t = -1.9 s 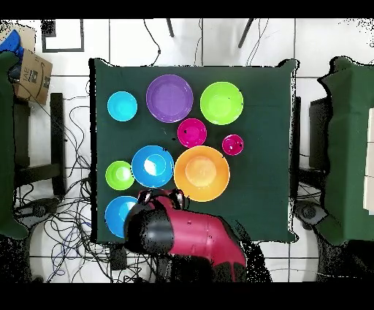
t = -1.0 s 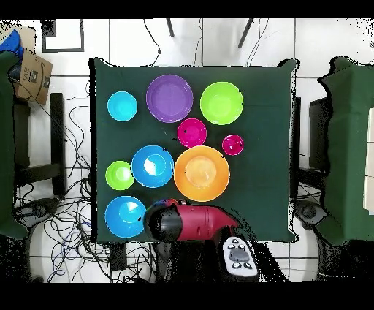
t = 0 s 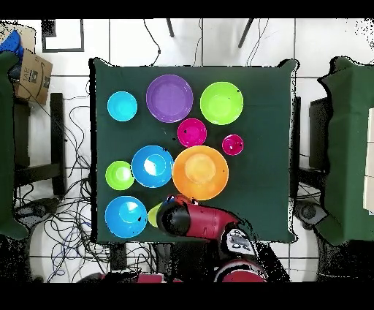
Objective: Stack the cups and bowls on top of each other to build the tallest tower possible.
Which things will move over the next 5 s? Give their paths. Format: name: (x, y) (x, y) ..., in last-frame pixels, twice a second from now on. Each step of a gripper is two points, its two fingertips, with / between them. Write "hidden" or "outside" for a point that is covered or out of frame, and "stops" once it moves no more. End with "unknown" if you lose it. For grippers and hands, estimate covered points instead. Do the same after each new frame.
gripper: (180, 198)/(191, 200) (182, 196)/(192, 199) (181, 197)/(191, 200) (185, 198)/(195, 202) (191, 195)/(201, 200) (188, 189)/(198, 194) (192, 184)/(201, 191) (200, 192)/(209, 198) (206, 187)/(215, 193) (210, 186)/(219, 193) (213, 190)/(221, 197)

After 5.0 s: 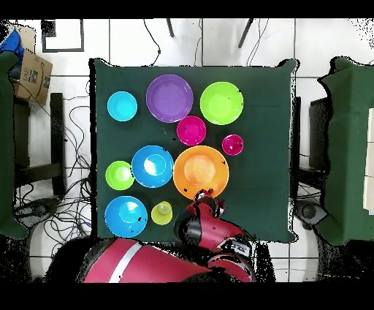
large orange bowl: (201, 173) (202, 173) (205, 178) (206, 181) (206, 176) (207, 171) (207, 170) (207, 170) (207, 170) (201, 168) (201, 167)
gripper: (213, 190)/(221, 197) (212, 190)/(221, 197) (211, 192)/(220, 199) (210, 193)/(219, 200) (209, 191)/(217, 198) (203, 189)/(211, 197) (202, 190)/(210, 197) (202, 189)/(210, 197) (201, 189)/(209, 197) (206, 189)/(209, 191) (206, 187)/(209, 189)

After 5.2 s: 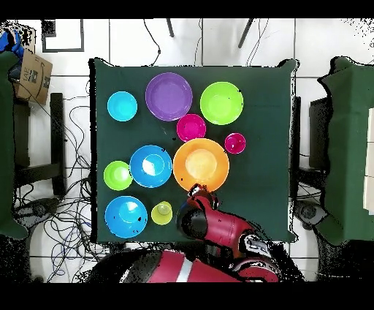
large orange bowl: (201, 166) (200, 166) (196, 165) (191, 162) (186, 158) (182, 156) (175, 158) (175, 163) (184, 167) (191, 162) (195, 157)
gripper: (206, 187)/(209, 189) (205, 188)/(208, 190) (202, 188)/(204, 189) (203, 179)/(203, 179) (211, 165)/(211, 165) (212, 160)/(212, 160) (202, 157)/(202, 157) (203, 164)/(203, 164) (213, 166)/(213, 166) (219, 158)/(219, 158) (222, 152)/(222, 152)

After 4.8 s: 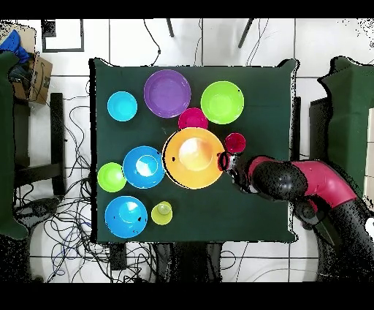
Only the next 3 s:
large orange bowl: (193, 158) (198, 156) (205, 153) (210, 151) (213, 147) (218, 143) (220, 127)
gripper: (222, 153)/(222, 153) (226, 150)/(226, 150) (233, 146)/(233, 146) (237, 142)/(237, 142) (240, 140)/(240, 140) (244, 134)/(244, 134) (246, 121)/(246, 121)

